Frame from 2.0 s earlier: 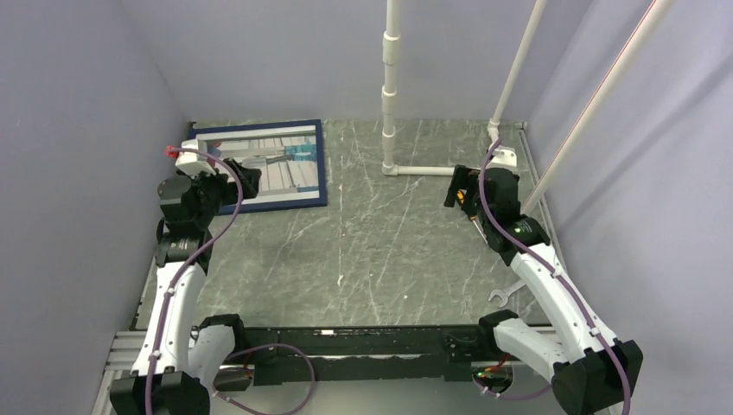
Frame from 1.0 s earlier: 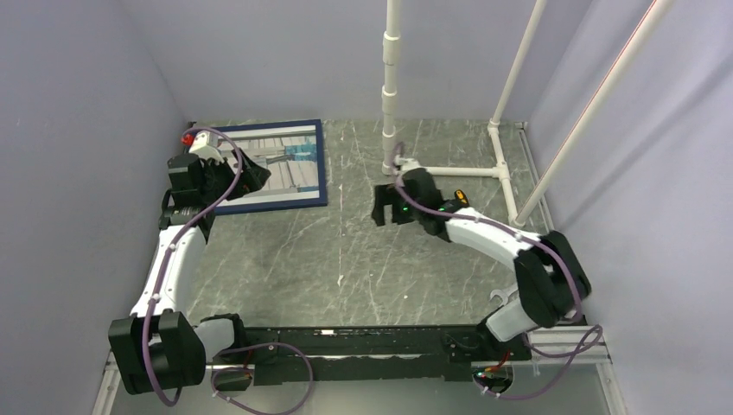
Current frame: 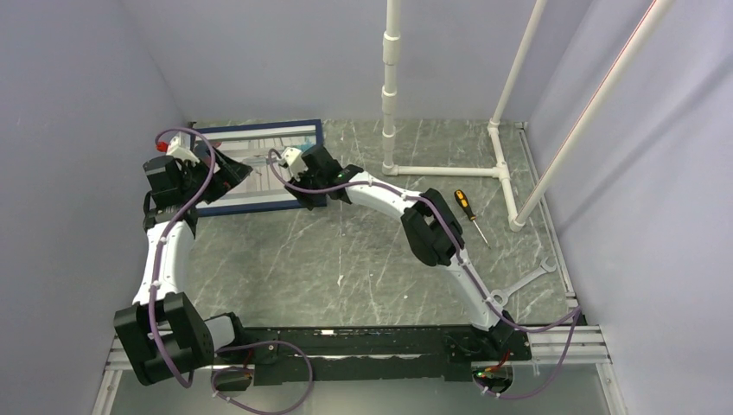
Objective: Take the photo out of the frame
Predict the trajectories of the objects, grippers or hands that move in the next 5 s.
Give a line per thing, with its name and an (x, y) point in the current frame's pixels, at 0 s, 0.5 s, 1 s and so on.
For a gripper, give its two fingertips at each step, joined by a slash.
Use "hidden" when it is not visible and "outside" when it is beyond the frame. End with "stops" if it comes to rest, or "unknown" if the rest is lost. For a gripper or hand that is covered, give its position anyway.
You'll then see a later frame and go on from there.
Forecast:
blue picture frame with brown backing: (257, 166) (257, 166) (257, 167) (261, 173) (274, 186) (279, 192) stops
robot's left gripper: (229, 182)/(250, 168) (232, 180)/(250, 166) (232, 179)/(250, 165) (233, 180)/(252, 166) (245, 194)/(265, 180) (250, 237)/(268, 218) (256, 253)/(271, 232) (230, 236)/(253, 214) (228, 242)/(252, 220) (239, 255)/(261, 231) (241, 262)/(258, 235)
robot's right gripper: (300, 204)/(310, 190) (301, 211)/(308, 199) (304, 209)/(309, 200) (303, 220)/(307, 212) (309, 243)/(315, 236) (306, 253)/(312, 249) (302, 251)/(305, 249) (296, 249)/(319, 227) (295, 256)/(313, 235) (301, 257)/(310, 245) (306, 261)/(312, 252)

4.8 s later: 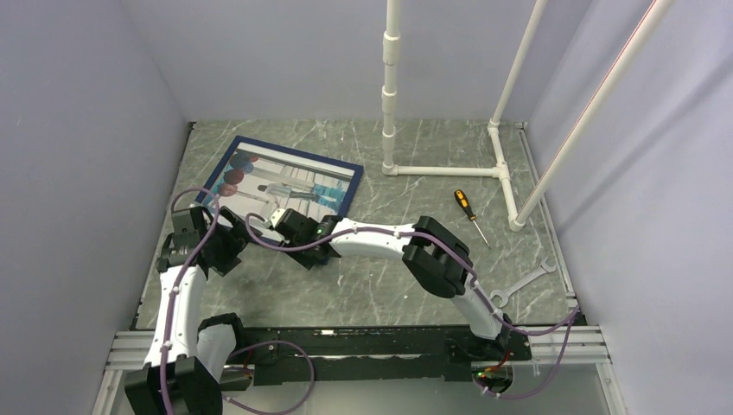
blue picture frame with brown backing: (279, 195) (279, 196) (278, 196) (277, 197) (276, 196) (274, 196) (269, 198) (263, 203) (258, 208) stops
robot's left gripper: (240, 258)/(259, 233) (248, 263)/(262, 236) (265, 266)/(273, 239) (269, 260)/(274, 236) (276, 251)/(280, 235) (276, 246)/(277, 240) (270, 245)/(273, 239) (259, 251)/(262, 244) (252, 249)/(256, 242) (251, 251)/(256, 244) (243, 250)/(255, 235)
robot's right gripper: (305, 262)/(312, 252) (307, 258)/(311, 252) (305, 261)/(309, 255) (301, 260)/(305, 254) (297, 261)/(301, 255) (296, 258)/(300, 252) (282, 261)/(303, 234) (303, 305)/(318, 269) (293, 282)/(307, 249) (280, 267)/(286, 249) (281, 260)/(283, 253)

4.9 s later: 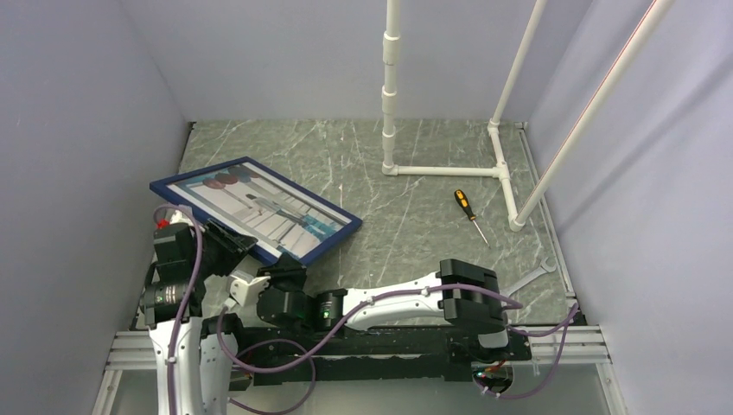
blue picture frame with brown backing: (255, 211) (262, 197) (290, 177) (317, 183) (334, 192) (320, 206) (312, 218) (317, 226) stops
robot's left gripper: (246, 250)/(255, 238) (193, 233)/(222, 210) (195, 241)/(225, 218) (212, 237)/(239, 218) (239, 239)/(262, 223) (239, 241)/(263, 225) (241, 246)/(264, 230) (241, 246)/(265, 231) (241, 246)/(265, 232) (244, 248)/(269, 236) (246, 250)/(271, 240)
robot's right gripper: (281, 259)/(283, 253) (289, 239)/(293, 231) (318, 202)/(325, 197) (343, 203)/(351, 200) (371, 214)/(378, 213) (368, 226)/(373, 227) (366, 252)/(372, 254) (378, 261)/(396, 264) (411, 215)/(440, 222) (447, 200)/(477, 208) (447, 202)/(475, 207)

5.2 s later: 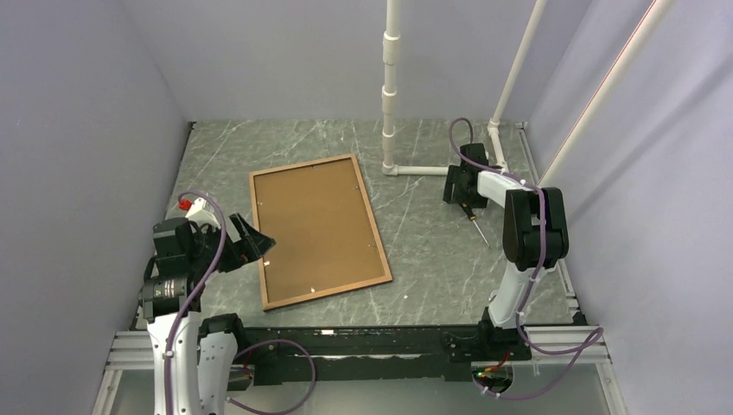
orange and black screwdriver: (470, 213) (458, 214) (428, 223) (366, 238) (344, 240) (336, 240) (331, 240) (326, 241) (326, 239) (326, 238) (318, 233)
robot's left gripper: (249, 250)/(273, 240) (278, 260)/(297, 250) (301, 264)/(319, 255) (313, 257)/(329, 253) (325, 266)/(342, 264) (345, 262)/(345, 262) (337, 266)/(337, 266) (327, 267)/(327, 267) (321, 259)/(321, 259) (325, 259)/(325, 259) (316, 254)/(316, 254)
robot's right gripper: (449, 202)/(472, 206) (451, 200)/(459, 202) (419, 205)/(427, 207) (361, 216)/(364, 221) (336, 216)/(337, 222) (330, 214)/(330, 220) (324, 222)/(336, 231) (349, 212)/(368, 214) (339, 229)/(355, 229) (326, 225)/(337, 220) (309, 227)/(322, 226)

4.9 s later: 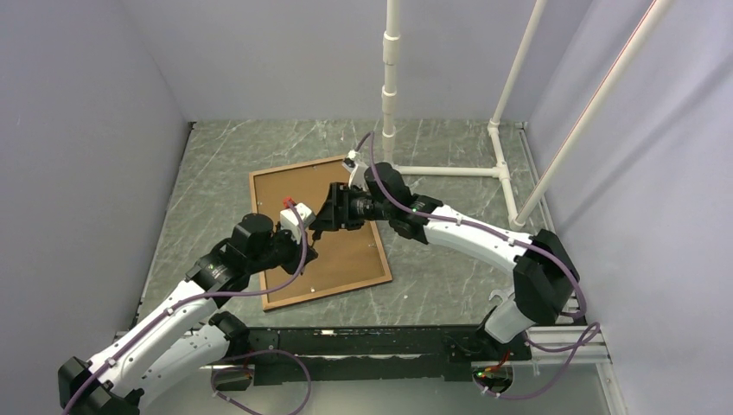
orange and black screwdriver: (318, 233) (317, 235) (332, 233) (369, 215) (369, 212) (369, 211) (368, 211) (366, 212) (366, 216) (368, 222) hidden
robot's left gripper: (317, 253)/(317, 253) (315, 255)/(315, 255) (305, 244)/(324, 257) (305, 262)/(326, 263) (321, 287)/(336, 284) (334, 296)/(349, 294) (339, 298)/(354, 296) (342, 297)/(357, 294) stops
robot's right gripper: (310, 226)/(324, 225) (309, 232)/(315, 231) (324, 227)/(332, 226) (368, 202)/(378, 201) (367, 202)/(377, 199) (363, 208)/(372, 205) (360, 210)/(369, 206) (357, 216)/(366, 212) (357, 220)/(367, 216) (364, 238)/(373, 234) (366, 256)/(375, 251)

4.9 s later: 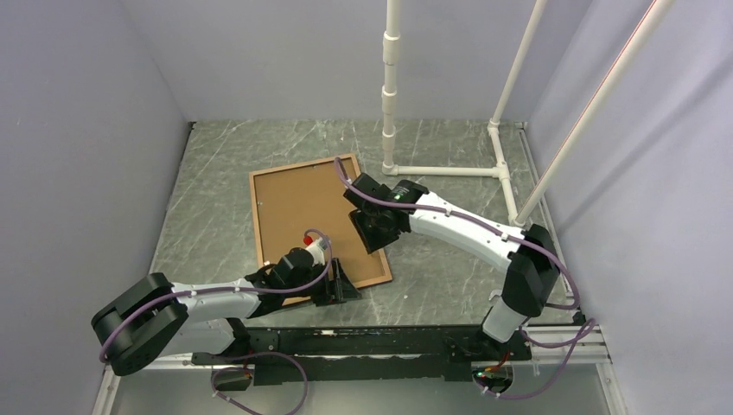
orange and black screwdriver: hidden hidden (354, 229) (349, 233) (337, 236) (333, 235) (340, 233) (361, 214) (368, 210) stops
robot's left gripper: (346, 298)/(361, 295) (346, 292)/(360, 291) (330, 262)/(349, 268) (340, 266)/(345, 269) (344, 269)/(344, 269) (346, 267)/(346, 267) (342, 265)/(351, 270) (332, 278)/(348, 283) (344, 297)/(357, 299) stops
robot's right gripper: (369, 252)/(378, 247) (369, 245)/(378, 240) (360, 236)/(367, 231) (346, 256)/(351, 251) (331, 242)/(350, 237) (319, 238)/(333, 236) (327, 236)/(332, 235) (355, 208)/(361, 206) stops

